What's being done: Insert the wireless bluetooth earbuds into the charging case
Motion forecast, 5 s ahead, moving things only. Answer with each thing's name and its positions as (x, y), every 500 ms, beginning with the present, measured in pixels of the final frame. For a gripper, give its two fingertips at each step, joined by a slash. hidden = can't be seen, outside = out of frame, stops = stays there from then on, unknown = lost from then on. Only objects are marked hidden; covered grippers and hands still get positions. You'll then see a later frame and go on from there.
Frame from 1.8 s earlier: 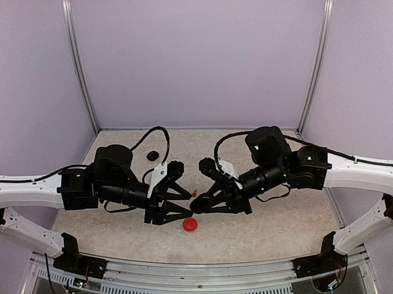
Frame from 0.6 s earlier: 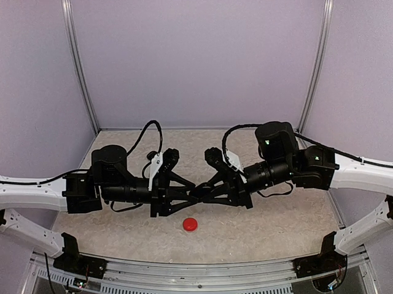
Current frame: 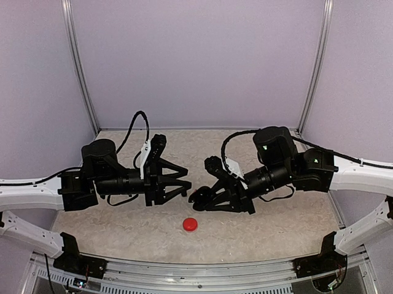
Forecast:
black oval charging case: (201, 198) (213, 194) (229, 186) (234, 184) (235, 185) (236, 185) (237, 186) stops
robot's left gripper: (187, 172)/(190, 185) (179, 169)/(185, 182) (164, 165)/(173, 170) (162, 183)/(169, 183) (171, 191)/(178, 190) (170, 185)/(177, 184) (178, 188)/(184, 188) (177, 190)/(183, 190) (178, 191)/(183, 191) (186, 191)/(189, 192) (180, 188)/(181, 189)
robot's right gripper: (205, 208)/(205, 200) (215, 204)/(215, 196) (232, 191)/(233, 185) (236, 192)/(237, 186) (237, 193)/(237, 186) (238, 194)/(239, 187) (239, 195)/(239, 188) stops

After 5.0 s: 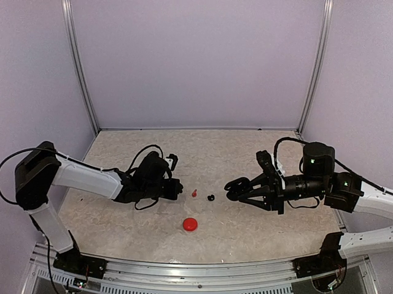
black oval charging case: (238, 189) (233, 194) (228, 199) (223, 202) (223, 204) (224, 206) (223, 205) (223, 205) (223, 204) (224, 204) (226, 201)
black earbud: (181, 190) (194, 179) (215, 197) hidden hidden hidden hidden hidden hidden hidden hidden
robot's left gripper: (180, 187)/(181, 187) (190, 174)/(191, 176) (215, 192)/(215, 194) (224, 196)/(225, 198) (228, 199)/(228, 201) (230, 203)/(230, 205) (226, 194)/(228, 201) (221, 194)/(223, 201) (223, 199)/(224, 203) (226, 199)/(226, 202) (220, 195)/(223, 205)
robot's right gripper: (240, 197)/(240, 190) (237, 202)/(236, 194) (229, 210)/(227, 202) (225, 212)/(223, 204) (225, 213)/(223, 205) (226, 217)/(224, 209) (225, 216)/(223, 208) (225, 215)/(223, 207) (225, 214)/(223, 206) (225, 213)/(224, 205) (227, 210)/(226, 202)

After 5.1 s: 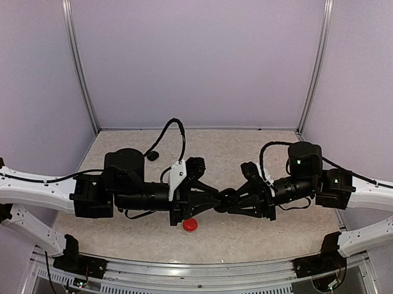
black oval charging case: (226, 200) (231, 194) (237, 187) (240, 184) stops
black earbud: hidden hidden hidden (211, 198) (211, 198) (209, 196) (204, 194) (203, 194) (203, 194) (208, 197) (215, 204)
robot's left gripper: (217, 192)/(219, 202) (188, 181)/(192, 187) (204, 199)/(207, 204) (210, 186)/(214, 192) (214, 187)/(218, 192) (210, 191)/(215, 196) (193, 187)/(197, 190) (193, 182)/(198, 185) (193, 186)/(197, 190) (199, 191)/(203, 195) (210, 200)/(214, 204)
robot's right gripper: (228, 210)/(227, 202) (234, 199)/(233, 192) (242, 191)/(242, 184) (242, 193)/(242, 186) stops

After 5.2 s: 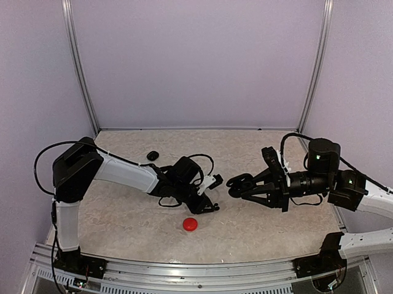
black oval charging case: (240, 185) (241, 184) (242, 184) (243, 183) (244, 183) (244, 183) (244, 183) (244, 183) (238, 183) (229, 181) (223, 184)
black earbud: (216, 206) (215, 207) (214, 207) (213, 207) (214, 206) (214, 205) (214, 203) (207, 195) (198, 183) (203, 189) (212, 193)
robot's left gripper: (210, 205)/(213, 210) (209, 198)/(213, 202) (204, 209)/(206, 218) (211, 205)/(211, 212) (211, 207)/(211, 213) (213, 205)/(212, 212) (215, 202)/(214, 207) (210, 201)/(210, 202) (195, 178)/(195, 179) (199, 193)/(200, 194) (205, 191)/(205, 192)
robot's right gripper: (243, 194)/(242, 187) (244, 193)/(243, 186) (244, 191)/(244, 184) (245, 191)/(245, 184) (245, 192)/(245, 185) (246, 191)/(246, 184) (246, 191)/(246, 184) (246, 191)/(246, 184) (240, 191)/(240, 184) (233, 190)/(232, 182) (226, 195)/(225, 187)

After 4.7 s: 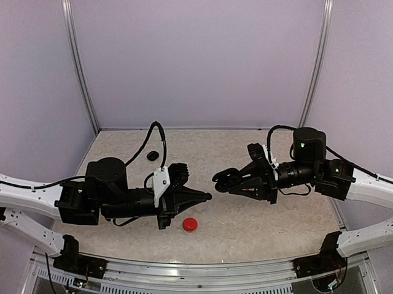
black oval charging case: (226, 180) (222, 186) (222, 189) (223, 191) (223, 189) (223, 188) (223, 188) (223, 188) (223, 188) (223, 190) (221, 190)
black earbud: (209, 196) (214, 191) (217, 192) hidden hidden hidden hidden hidden hidden hidden hidden
robot's left gripper: (204, 196)/(204, 197) (209, 190)/(210, 191) (212, 191)/(213, 192) (217, 195)/(218, 197) (208, 184)/(211, 194) (207, 188)/(209, 195) (214, 195)/(215, 197) (215, 194)/(216, 199) (193, 173)/(206, 209) (202, 179)/(214, 215) (211, 196)/(217, 238)
robot's right gripper: (229, 190)/(228, 182) (224, 196)/(223, 188) (224, 199)/(222, 191) (225, 201)/(224, 193) (226, 199)/(225, 190) stops

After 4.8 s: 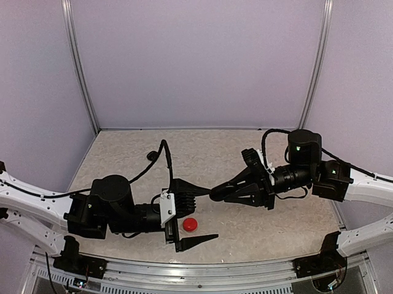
black oval charging case: (223, 192) (218, 189) (213, 187) (212, 188) (198, 174) (156, 150) (133, 151) (136, 162) (139, 164) hidden (139, 165)
robot's left gripper: (210, 192)/(217, 234) (199, 178)/(213, 217) (205, 182)/(216, 209) (208, 184)/(215, 199) (200, 178)/(208, 193) (150, 142)/(159, 144) (127, 160)/(135, 158) (133, 162)/(140, 160) (132, 167)/(146, 163) (143, 157)/(163, 159) (180, 204)/(188, 224)
robot's right gripper: (225, 199)/(223, 190) (222, 195)/(220, 187) (215, 193)/(214, 188) (214, 196)/(213, 191) (218, 196)/(217, 179) (224, 167)/(233, 149) (220, 163)/(235, 152) (221, 167)/(235, 153) (225, 165)/(240, 153) (226, 174)/(237, 161) (231, 184)/(234, 166)

